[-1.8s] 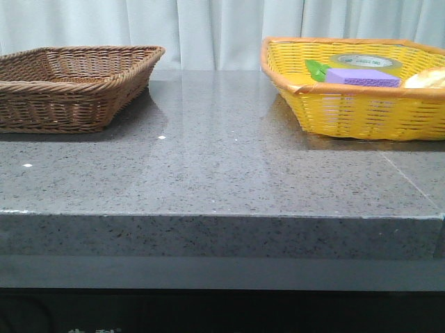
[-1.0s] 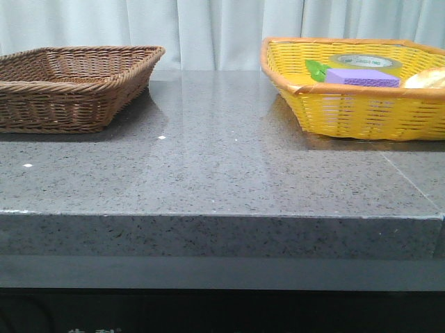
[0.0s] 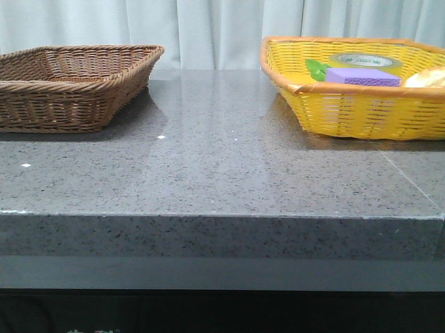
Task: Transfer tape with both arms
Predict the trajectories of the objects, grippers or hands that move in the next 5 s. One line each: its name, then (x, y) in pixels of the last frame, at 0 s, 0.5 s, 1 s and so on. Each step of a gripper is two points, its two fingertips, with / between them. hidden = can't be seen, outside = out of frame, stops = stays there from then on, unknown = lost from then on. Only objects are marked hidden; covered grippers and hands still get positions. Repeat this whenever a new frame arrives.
yellow tape roll: (366, 74) (366, 74) (366, 74) (366, 74) (366, 74) (366, 74) (365, 64) (362, 40) hidden hidden (198, 117)
robot's right gripper: outside outside outside outside (341, 3)/(381, 11) (311, 53)/(345, 60) (313, 69)/(340, 74) (325, 59)/(337, 62) outside outside (158, 100)/(176, 102)

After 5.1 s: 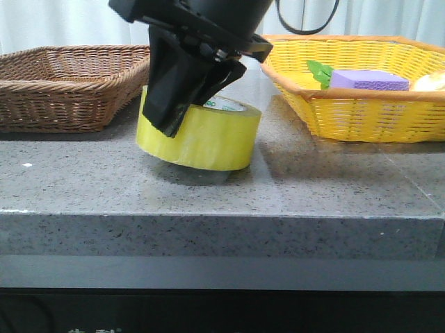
yellow tape roll: (199, 128) (194, 147) (194, 147) (194, 147) (194, 147) (194, 147) (194, 147) (194, 147) (194, 148) (195, 151) (208, 58)
robot's left gripper: outside outside outside outside outside outside outside (7, 69)/(61, 65) (124, 110)/(174, 107) (148, 129)/(177, 128) (165, 76)/(178, 75)
robot's right gripper: (159, 114)/(177, 115) (144, 111)/(173, 115) outside outside outside stops

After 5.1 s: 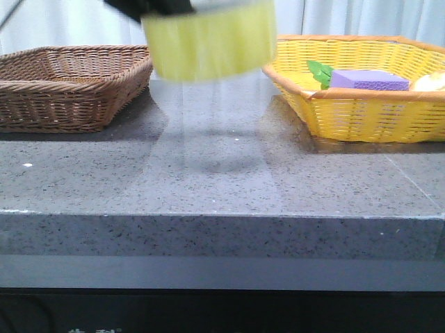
yellow tape roll: (211, 36) (94, 1) (46, 66) (47, 72) (48, 78) (49, 83) stops
robot's left gripper: (168, 35)/(181, 33) outside (7, 55)/(20, 54) outside/(19, 33) outside outside stops

